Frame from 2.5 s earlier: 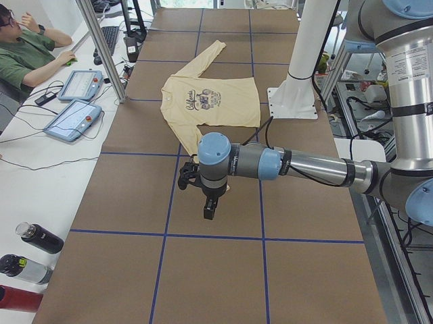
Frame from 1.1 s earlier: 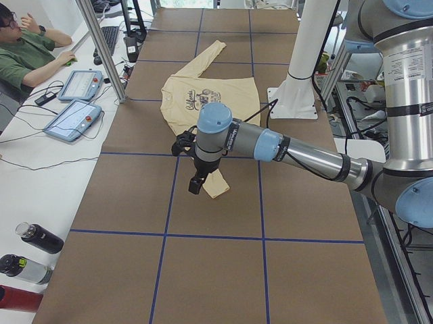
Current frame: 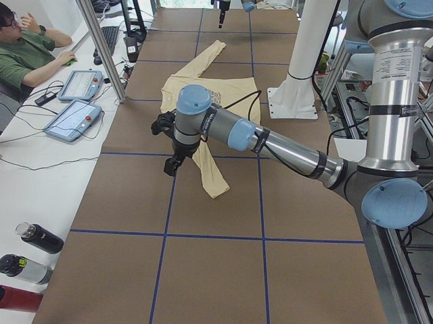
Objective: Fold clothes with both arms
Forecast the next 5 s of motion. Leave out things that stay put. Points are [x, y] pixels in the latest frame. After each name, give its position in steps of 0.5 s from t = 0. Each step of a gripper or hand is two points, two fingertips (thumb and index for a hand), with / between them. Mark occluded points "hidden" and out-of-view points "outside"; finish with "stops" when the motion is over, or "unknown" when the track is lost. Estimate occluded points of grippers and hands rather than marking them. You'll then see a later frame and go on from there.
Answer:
hand on the left: [20, 25]/[29, 13] [20, 25]/[28, 13] [20, 25]/[28, 14] [20, 25]/[28, 14] [20, 25]/[28, 14] [18, 23]/[21, 15] [22, 17]/[22, 11] [26, 11]/[24, 4] [28, 7]/[24, 1] [25, 7]/[20, 1] [24, 7]/[18, 1]
robot's right gripper: [220, 29]/[221, 24] [217, 41]/[218, 37] [218, 43]/[218, 40] [217, 44]/[218, 42] [217, 44]/[217, 42] [216, 43]/[216, 43] [210, 41]/[210, 41] [193, 45]/[193, 45] [181, 51]/[181, 51] [177, 57]/[177, 57] [173, 74]/[173, 74]

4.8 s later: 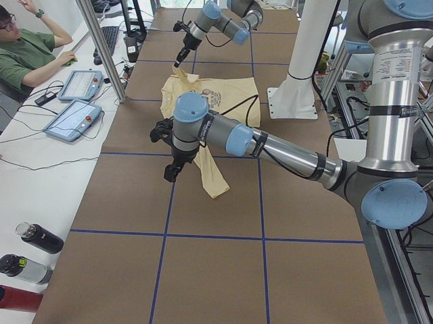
robot's left gripper: [173, 180]/[188, 163] [173, 181]/[188, 164] [173, 181]/[188, 164] [173, 172]/[190, 156] [184, 160]/[200, 146] [202, 168]/[216, 155] [214, 174]/[226, 160] [220, 179]/[230, 166] [219, 186]/[229, 173] [218, 190]/[228, 178] [220, 190]/[228, 180]
robot's right gripper: [176, 67]/[176, 67] [174, 85]/[174, 85] [171, 93]/[176, 88] [166, 85]/[174, 78] [176, 60]/[181, 54] [192, 38]/[192, 31] [205, 24]/[203, 18] stops

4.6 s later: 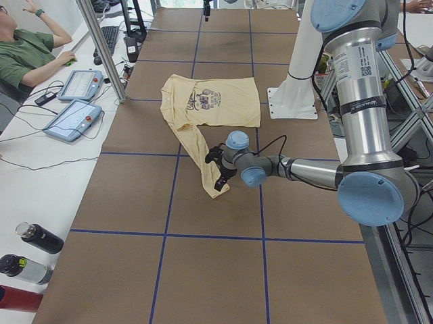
yellow long-sleeve shirt: [204, 112] [204, 112] [204, 112] [204, 112] [204, 111] [204, 110] [204, 109] [205, 106] [205, 103] stops
robot's left gripper: [218, 190]/[227, 179] [221, 190]/[228, 180] [222, 189]/[229, 181] [223, 190]/[228, 184] [225, 188]/[226, 187] [224, 170]/[225, 170] [214, 137]/[214, 137] [204, 99]/[204, 99] [192, 72]/[192, 72] [192, 61]/[193, 61] [197, 62]/[198, 57]

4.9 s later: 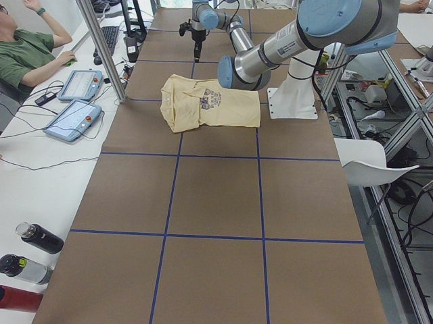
robot's left gripper: [197, 63]/[198, 59] [197, 62]/[199, 54] [202, 84]/[207, 74] [214, 105]/[220, 94] [234, 124]/[236, 110] [249, 129]/[250, 116] [255, 127]/[256, 120] [259, 129]/[259, 122] [259, 127]/[259, 124] [259, 124]/[259, 124] [259, 122]/[259, 122]
robot's right gripper: [206, 22]/[204, 16] [205, 22]/[204, 16] [207, 28]/[208, 24] [220, 45]/[222, 40] [235, 61]/[236, 55] [238, 64]/[239, 58] [238, 64]/[240, 58] [238, 64]/[240, 59] [239, 65]/[240, 59] [241, 67]/[243, 62] [247, 76]/[249, 70]

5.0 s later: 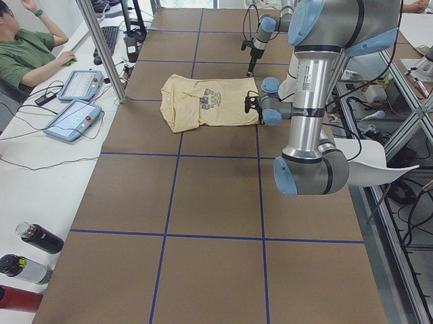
yellow long-sleeve shirt: [207, 103] [207, 103] [207, 103] [207, 103] [207, 101] [214, 102] [221, 102] [219, 103] [215, 105] stops
robot's left gripper: [259, 122]/[259, 122] [260, 122]/[260, 122] [260, 122]/[260, 121] [260, 121]/[260, 121] [261, 116]/[261, 116] [277, 89]/[277, 89] [268, 84]/[268, 83] [230, 91]/[230, 90] [210, 100]/[210, 100] [197, 116]/[198, 116] [196, 120]/[197, 116]
robot's right gripper: [248, 77]/[249, 71] [250, 80]/[251, 76] [251, 80]/[251, 77] [251, 80]/[251, 79] [250, 76]/[250, 76] [260, 54]/[260, 54] [254, 49]/[254, 49] [225, 53]/[225, 53] [205, 62]/[205, 62] [194, 68]/[194, 68] [190, 68]/[191, 67]

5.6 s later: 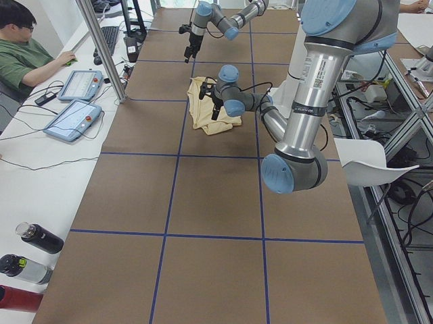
yellow long-sleeve shirt: [213, 105] [213, 105] [213, 105] [209, 108] [205, 111] [200, 114] [185, 115] stops
robot's left gripper: [212, 119]/[216, 105] [232, 127]/[235, 114] [235, 124]/[236, 118] [237, 121]/[237, 121] [228, 125]/[228, 125] [188, 133]/[188, 133] [155, 128]/[155, 128] [150, 125]/[157, 119] [159, 122]/[170, 111] [164, 122]/[175, 111] [164, 122]/[174, 110]
robot's right gripper: [187, 63]/[193, 59] [187, 63]/[193, 59] [187, 64]/[194, 59] [187, 64]/[194, 60] [188, 65]/[194, 60] [188, 66]/[195, 61] [189, 67]/[195, 62] [188, 70]/[194, 65] [186, 87]/[192, 81] [193, 99]/[195, 89] [198, 104]/[197, 93]

